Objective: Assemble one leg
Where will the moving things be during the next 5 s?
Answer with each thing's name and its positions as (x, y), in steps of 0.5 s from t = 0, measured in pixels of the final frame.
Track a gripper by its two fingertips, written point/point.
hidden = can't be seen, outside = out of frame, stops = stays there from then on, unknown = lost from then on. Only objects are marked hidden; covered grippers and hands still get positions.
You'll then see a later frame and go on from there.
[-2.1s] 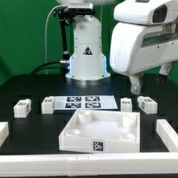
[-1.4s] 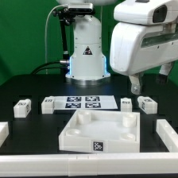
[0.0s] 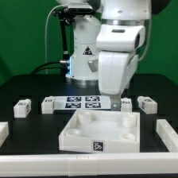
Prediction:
white square tabletop: (102, 130) (102, 130) (102, 130) (102, 130) (102, 130) (100, 132) (99, 132) (106, 134) (114, 136) (124, 137) (129, 138)
gripper: (117, 108)/(123, 97) (107, 110)/(111, 99) (103, 113)/(108, 102) (103, 122)/(107, 110) (102, 126)/(107, 113) (105, 120)/(105, 118) (105, 120)/(105, 118) (106, 120)/(106, 119) (109, 124)/(109, 123) (114, 125)/(114, 123) (119, 125)/(119, 124)

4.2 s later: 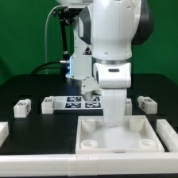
white square tabletop: (117, 137) (129, 138) stops
gripper: (110, 124)/(109, 123) (118, 125)/(118, 124) (119, 126)/(118, 123) (120, 131)/(116, 119) (120, 131)/(116, 118) (121, 110)/(122, 100) (126, 97)/(133, 90) (120, 96)/(141, 91) (135, 93)/(157, 89) (143, 92)/(164, 88) (141, 91)/(162, 87)

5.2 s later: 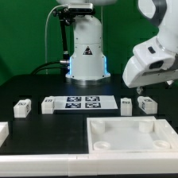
white table leg with tags: (148, 105) (148, 105) (148, 105) (148, 103) (148, 101) (149, 98) (149, 78) (152, 80) (151, 81) (146, 81) (154, 85)
gripper: (143, 93)/(163, 89) (142, 103)/(162, 98) (141, 104)/(161, 99) (140, 108)/(160, 103) (146, 106)/(155, 104) (146, 103)/(155, 101) (147, 76)/(157, 75) (151, 79)/(161, 78) (141, 77)/(152, 76) (137, 75)/(149, 74) (149, 81)/(161, 79)

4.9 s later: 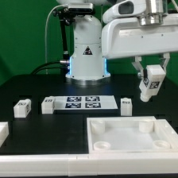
white table leg with tags: (152, 82) (164, 95) (162, 97) (165, 103) (162, 109) (163, 114) (166, 118) (167, 119) (165, 121) (165, 124) (165, 124)
gripper: (146, 78)/(158, 76) (158, 89)/(171, 87) (154, 90)/(167, 89) (158, 96)/(171, 95) (154, 103)/(167, 101) (155, 108)/(168, 106) (158, 112)/(171, 110) (161, 112)/(174, 110) (158, 115)/(171, 113) (157, 118)/(170, 116) (150, 119)/(176, 115)

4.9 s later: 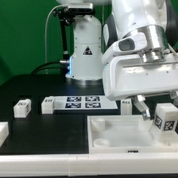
white table leg with tags: (165, 124) (165, 124) (165, 124) (165, 124) (165, 124) (165, 124) (164, 124) (163, 123) (161, 123) (159, 123) (159, 123)
gripper: (153, 119)/(174, 116) (148, 120)/(176, 115) (149, 120)/(176, 116) (153, 118)/outside (156, 119)/outside (148, 122)/outside (150, 122)/(176, 114) (156, 120)/(169, 117) (154, 119)/(170, 118) (154, 116)/(168, 120) (150, 114)/(176, 122)

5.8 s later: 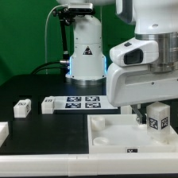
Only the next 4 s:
gripper: (146, 122)/outside (147, 126)/(174, 116) (153, 124)/(169, 119) (154, 123)/(167, 120) (152, 122)/(168, 122) (155, 120)/(167, 124) (160, 120)/(169, 125) (152, 118)/outside (144, 123)/outside

